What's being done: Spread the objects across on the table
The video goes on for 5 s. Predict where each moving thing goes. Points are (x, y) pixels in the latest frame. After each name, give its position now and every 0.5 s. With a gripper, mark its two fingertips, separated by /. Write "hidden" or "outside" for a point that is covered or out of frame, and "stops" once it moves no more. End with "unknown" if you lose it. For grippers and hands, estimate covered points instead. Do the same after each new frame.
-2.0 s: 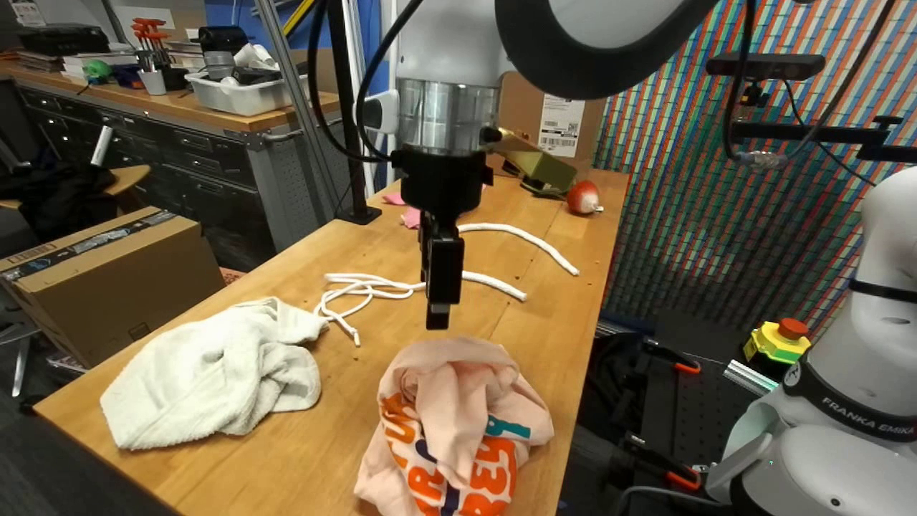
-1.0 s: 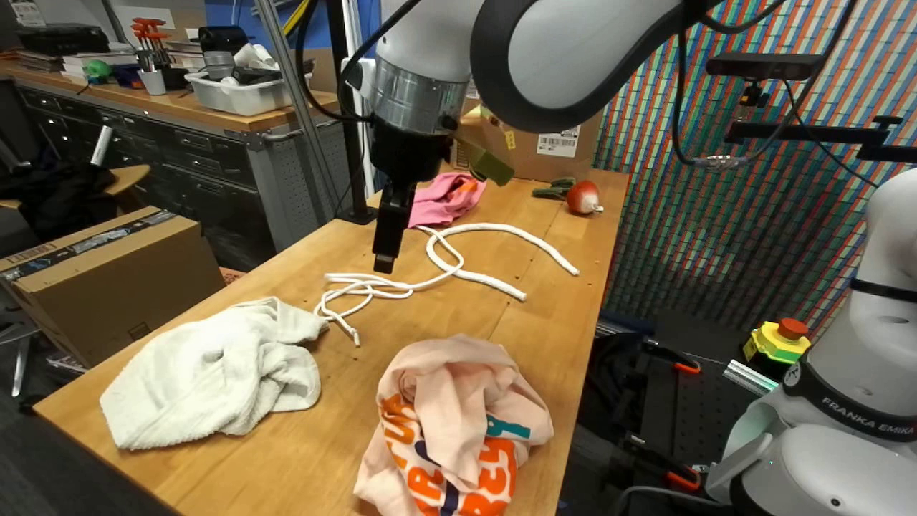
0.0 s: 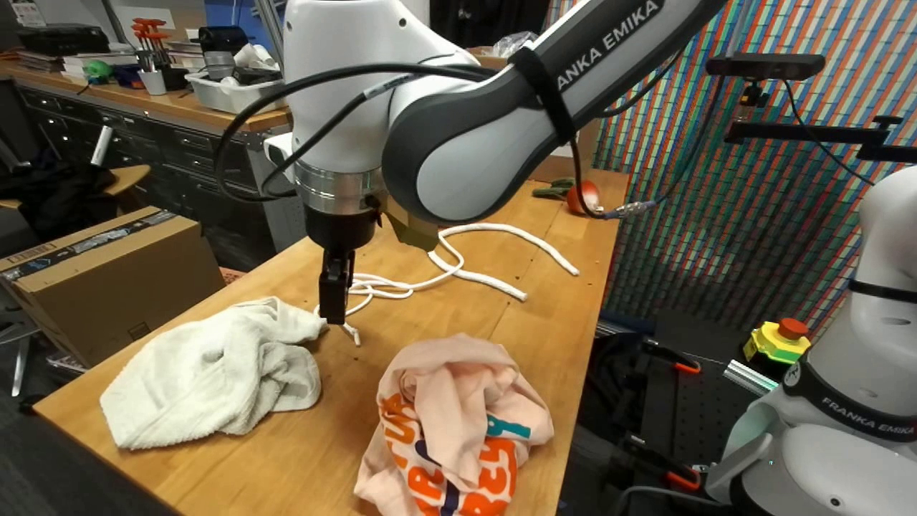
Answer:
thin white rope: (381, 287) (381, 287) (381, 286) (382, 281) (383, 271) (381, 266) stops
gripper: (344, 270)/(337, 319) (339, 271)/(331, 317) (345, 274)/(337, 318) (354, 269)/(349, 311) (356, 247)/(350, 288) (347, 236)/(336, 276) (340, 219)/(325, 258) (365, 184)/(347, 220) (426, 190)/(407, 222) (458, 216)/(435, 244) (475, 231)/(450, 256)

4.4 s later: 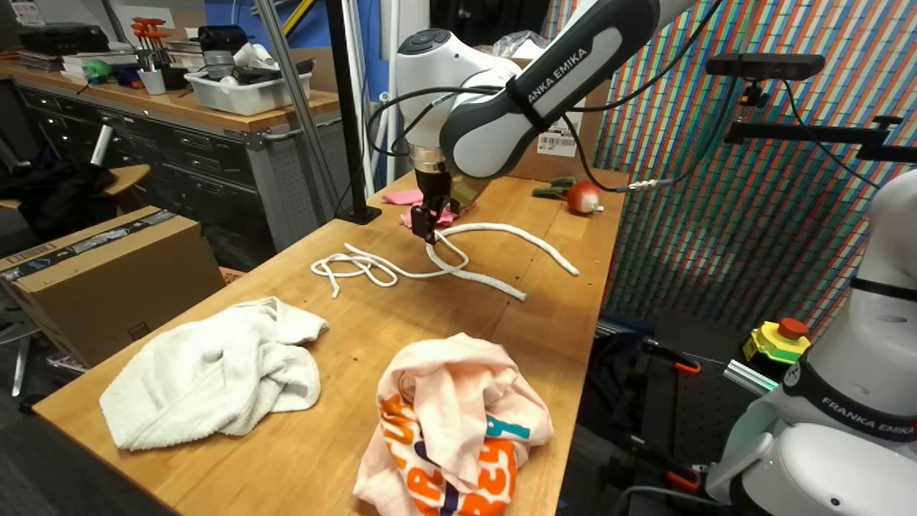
thin white rope: (380, 264) (380, 264) (380, 264) (380, 264) (380, 264) (377, 262) (365, 264) (359, 261) stops
gripper: (453, 212)/(431, 240) (473, 229)/(448, 254) (478, 238)/(452, 261) (469, 248)/(452, 262) (459, 253)/(458, 255) (452, 246)/(450, 247) (420, 228)/(419, 229) (399, 226)/(397, 228) (373, 228)/(372, 229) (371, 226)/(362, 234) (385, 198)/(361, 226)

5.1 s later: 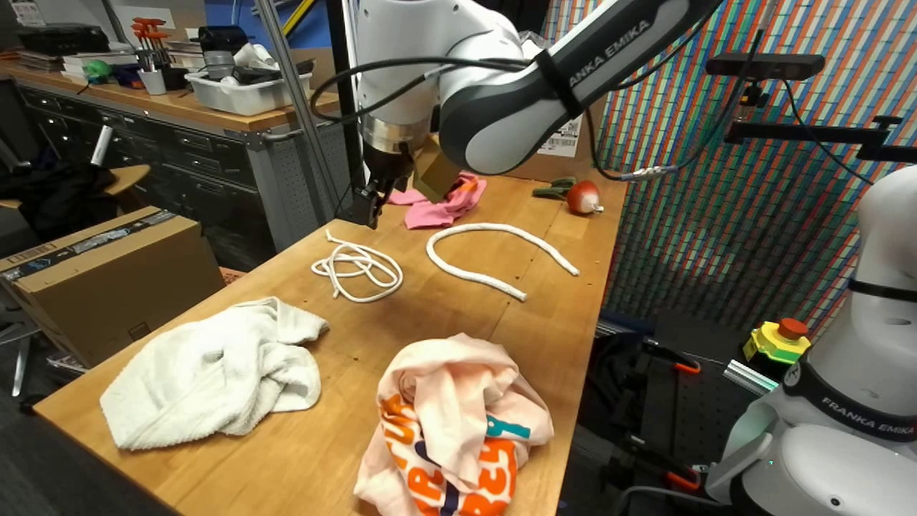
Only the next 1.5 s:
gripper: (397, 190)/(371, 224) (459, 177)/(447, 219) (564, 151)/(579, 195) (626, 124)/(650, 167)

